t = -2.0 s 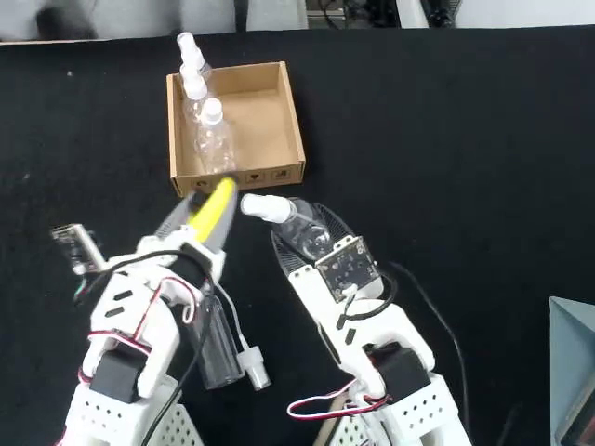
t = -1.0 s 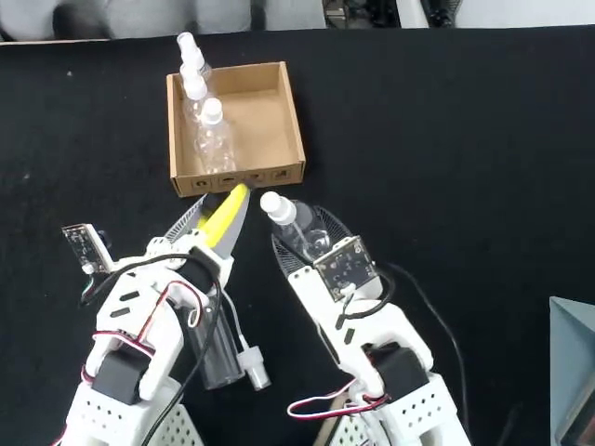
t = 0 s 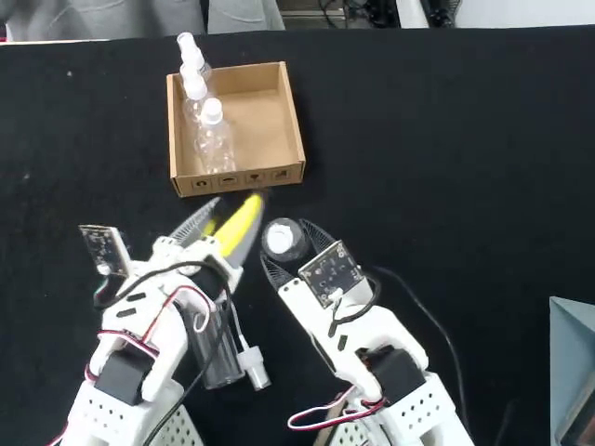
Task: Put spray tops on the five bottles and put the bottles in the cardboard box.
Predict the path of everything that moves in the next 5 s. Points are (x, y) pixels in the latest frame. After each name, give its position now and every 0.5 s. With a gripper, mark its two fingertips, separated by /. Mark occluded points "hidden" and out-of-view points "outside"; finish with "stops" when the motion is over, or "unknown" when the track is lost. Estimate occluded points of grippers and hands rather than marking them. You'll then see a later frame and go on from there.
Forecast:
clear bottle with white spray top: (286, 242) (286, 243) (286, 244) (287, 245) (290, 242) (305, 215) (304, 199) (295, 168) (282, 123) (276, 92) (274, 70)
left gripper: (220, 197)/(260, 192) (178, 199)/(218, 190) (128, 216)/(164, 196) (128, 229)/(163, 208) stops
right gripper: (261, 252)/(298, 219) (261, 252)/(298, 221) (261, 253)/(298, 222) (262, 254)/(299, 224) (266, 250)/(304, 221) (280, 223)/(320, 194) (282, 206)/(322, 182) (272, 177)/(312, 159) (261, 134)/(301, 119) (257, 103)/(295, 91) (255, 81)/(292, 71)

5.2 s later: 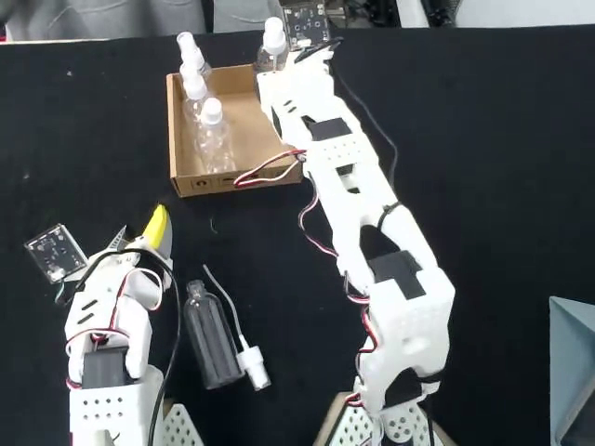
clear bottle with white spray top: (273, 61) (270, 63) (268, 79) (271, 90) (274, 92) stops
left gripper: (126, 225)/(162, 204) (126, 224)/(162, 203) (126, 223)/(162, 203) (126, 223)/(162, 203) (126, 223)/(162, 203) (126, 223)/(162, 203) (126, 223)/(162, 203) (126, 223)/(162, 203) (126, 223)/(162, 203) (126, 223)/(162, 203) (113, 222)/(148, 200)
right gripper: (255, 72)/(291, 63) (251, 74)/(287, 64) (250, 84)/(287, 77) (253, 92)/(290, 88) (255, 93)/(292, 90) (256, 94)/(294, 91) (257, 98)/(299, 95) (260, 104)/(302, 99) (265, 104)/(306, 100) (270, 104)/(309, 100) (268, 108)/(308, 104)

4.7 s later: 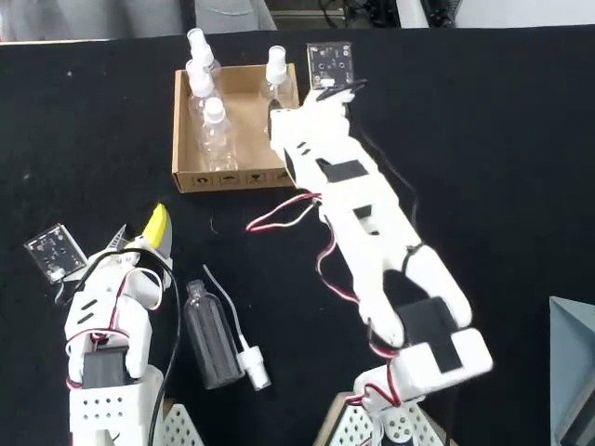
clear bottle without top: (212, 336) (212, 336) (212, 336) (212, 336) (212, 336) (212, 336) (213, 337) (213, 337) (217, 338) (221, 340) (222, 329)
white spray top with tube: (243, 342) (243, 342) (243, 342) (243, 342) (243, 342) (243, 342) (243, 342) (243, 342) (246, 340) (253, 337) (255, 336)
left gripper: (126, 223)/(162, 203) (104, 222)/(139, 199) (80, 222)/(113, 196) (64, 225)/(96, 197) (48, 228)/(79, 198) (42, 230)/(72, 198) stops
right gripper: (272, 102)/(311, 99) (265, 112)/(305, 107) (253, 150)/(294, 138) (227, 207)/(266, 191) (201, 265)/(237, 244) (188, 302)/(224, 280) (188, 321)/(227, 300) (193, 338)/(234, 317) (197, 345)/(238, 327) (202, 345)/(241, 332) (202, 334)/(241, 320)

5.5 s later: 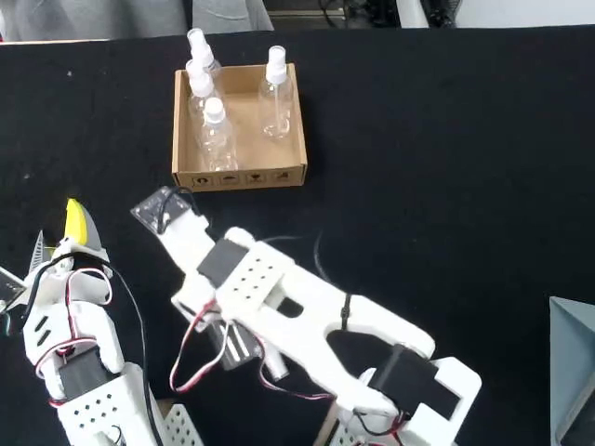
clear bottle without top: (222, 318) (233, 304) (253, 300) (256, 291) (260, 282) (263, 273) (264, 270) (266, 266) stops
right gripper: (203, 324)/(242, 308) (215, 311)/(252, 292) (233, 307)/(269, 284) (238, 299)/(271, 274) (242, 292)/(273, 264) (246, 284)/(275, 255) (247, 281)/(276, 251) (248, 277)/(278, 248) stops

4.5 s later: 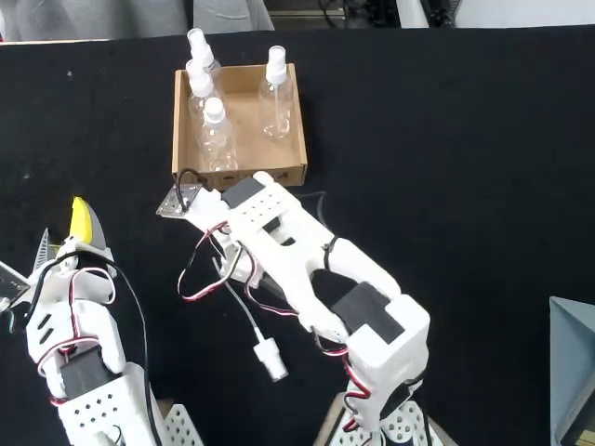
clear bottle without top: (265, 266) (264, 263) (263, 264) (264, 261) (278, 266) (303, 249) (316, 235) (343, 212) (347, 207) (361, 202) (381, 191)
left gripper: (47, 227)/(77, 196) (47, 227)/(77, 196) (47, 227)/(77, 196) (47, 227)/(77, 196) (47, 227)/(77, 196) (48, 227)/(78, 196) (64, 225)/(95, 197) (106, 222)/(143, 203) (142, 240)/(182, 232) (178, 255)/(221, 258) (208, 275)/(254, 289)
right gripper: (248, 278)/(277, 248) (247, 275)/(276, 245) (247, 275)/(276, 245) (247, 273)/(276, 243) (259, 276)/(290, 248) (283, 257)/(316, 232) (296, 241)/(332, 221) (322, 214)/(361, 202) (325, 209)/(365, 199) (340, 203)/(380, 195) (361, 190)/(402, 188)

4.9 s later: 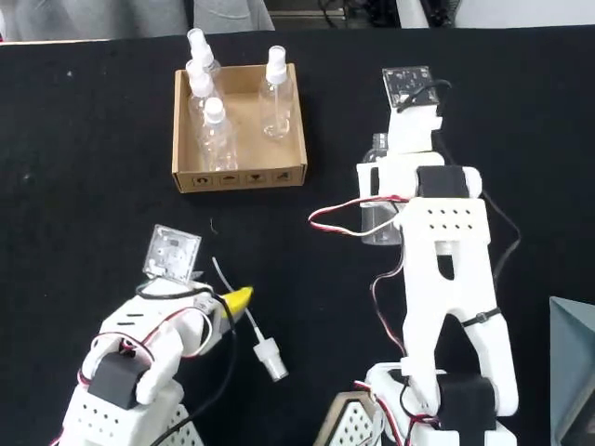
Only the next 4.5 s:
clear bottle without top: (381, 191) (381, 191) (381, 192) (380, 192) (380, 191) (380, 191) (380, 191) (384, 191) (388, 191) (395, 192)
white spray top with tube: (257, 334) (257, 334) (257, 334) (257, 334) (252, 337) (247, 344) (243, 356) stops
left gripper: (206, 273)/(253, 287) (212, 280)/(257, 292) (217, 288)/(260, 298) (221, 295)/(258, 302) (210, 294)/(238, 297) (194, 300)/(212, 303) (183, 324)/(199, 329) (201, 328)/(216, 337) (218, 333)/(233, 346) (261, 348)/(266, 372)
right gripper: (361, 190)/(402, 188) (361, 190)/(402, 188) (360, 191)/(401, 188) (360, 192)/(401, 189) (360, 191)/(401, 189) (360, 191)/(401, 189) (360, 191)/(401, 189) (364, 190)/(404, 189) (367, 190)/(408, 189) (375, 189)/(416, 190)

